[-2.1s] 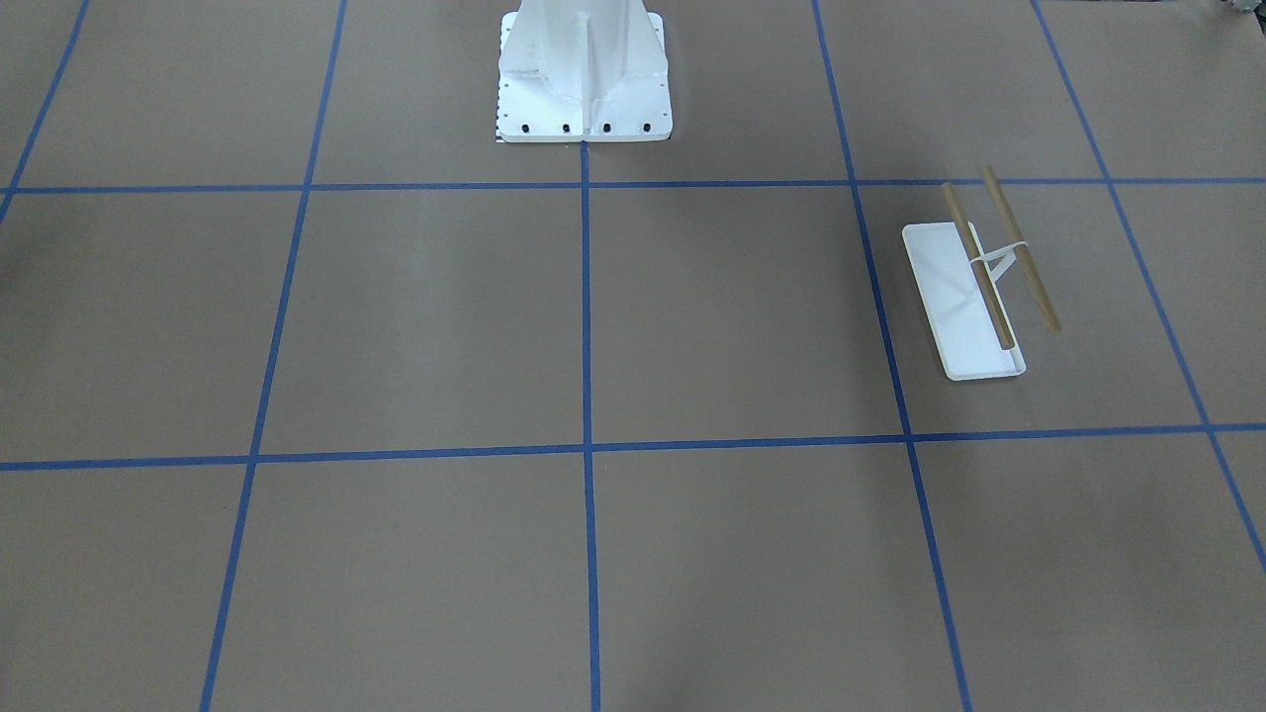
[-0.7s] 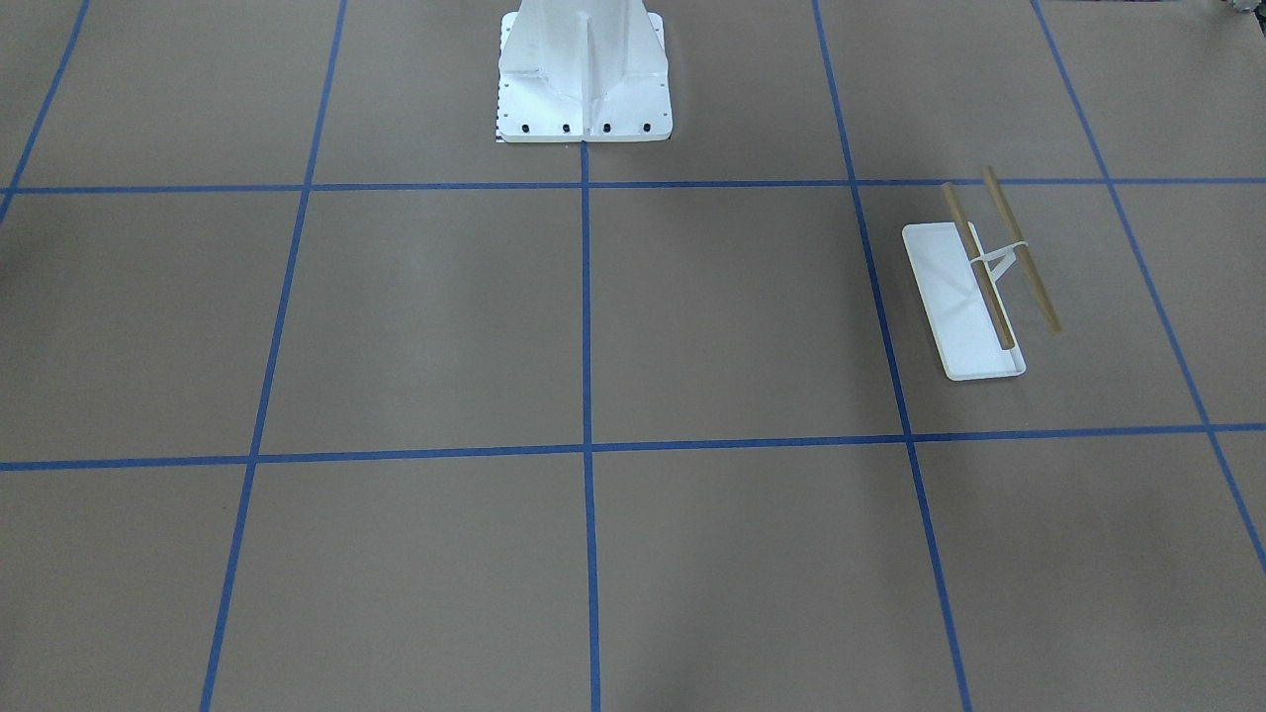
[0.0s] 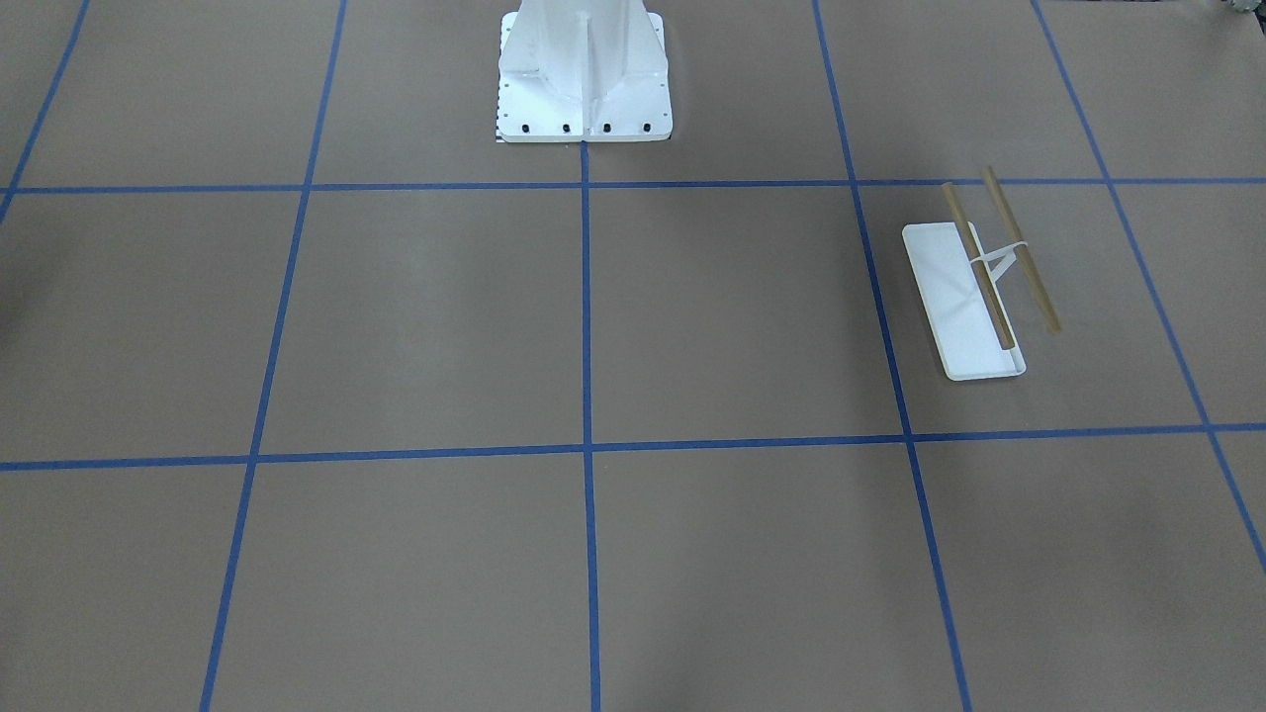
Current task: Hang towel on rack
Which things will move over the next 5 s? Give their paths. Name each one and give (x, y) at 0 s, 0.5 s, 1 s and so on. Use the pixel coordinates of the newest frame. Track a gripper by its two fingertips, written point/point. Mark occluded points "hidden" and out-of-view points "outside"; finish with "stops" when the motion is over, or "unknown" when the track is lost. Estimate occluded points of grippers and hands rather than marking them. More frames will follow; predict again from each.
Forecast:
grey and blue towel: hidden hidden (200, 352) (298, 318) (435, 271) (445, 272) (454, 273) (456, 273) (455, 273) (468, 277) (487, 283)
robot's left gripper: outside outside/(1234, 354) (1068, 399)/(995, 404) (858, 379)/(787, 395) (676, 328)/(602, 346) (557, 276)/(480, 284) (523, 259)/(454, 263) (505, 251)/(444, 252) (489, 252)/(451, 253) (474, 255)/(471, 255) (479, 258)/(478, 258)
robot's right gripper: outside outside (59, 357)/(57, 358) (283, 275)/(281, 276) (396, 239)/(394, 240) (423, 235)/(421, 236) (424, 233)/(423, 234) (424, 234)/(422, 235) (424, 233)/(422, 234) (421, 231)/(419, 232) (415, 232)/(403, 239)

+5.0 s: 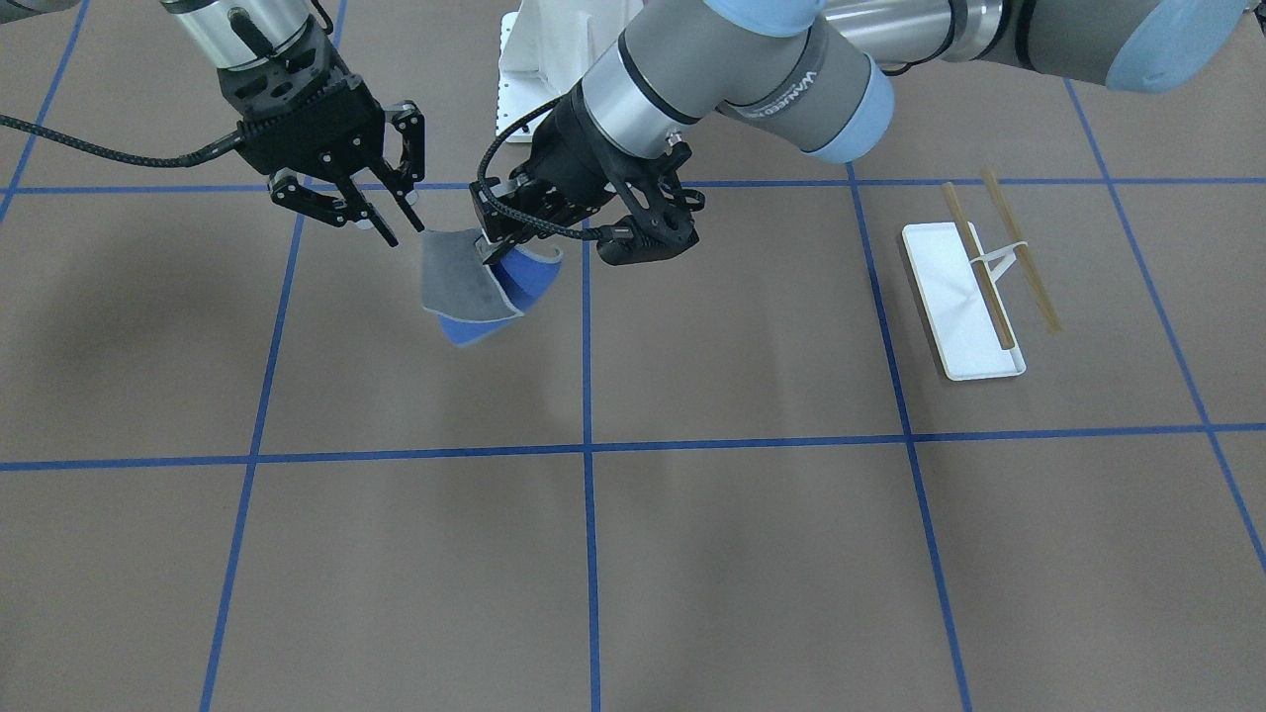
grey and blue towel: (487, 283) (609, 277) (731, 272) (850, 269) (944, 267) (971, 266) (999, 265) (1009, 267) (995, 272) stops
robot's left gripper: (479, 258)/(478, 258) (568, 242)/(568, 242) (739, 212)/(738, 212) (868, 191)/(867, 191) (994, 196)/(993, 196) (1068, 201)/(1068, 201) (1125, 225)/(1125, 225) (1149, 243)/(1149, 243) (1173, 251)/(1151, 249) (1233, 265)/(1176, 264) outside
robot's right gripper: (415, 232)/(403, 239) (363, 223)/(283, 261) (212, 254)/(118, 278) (20, 310)/outside outside outside outside outside outside outside outside

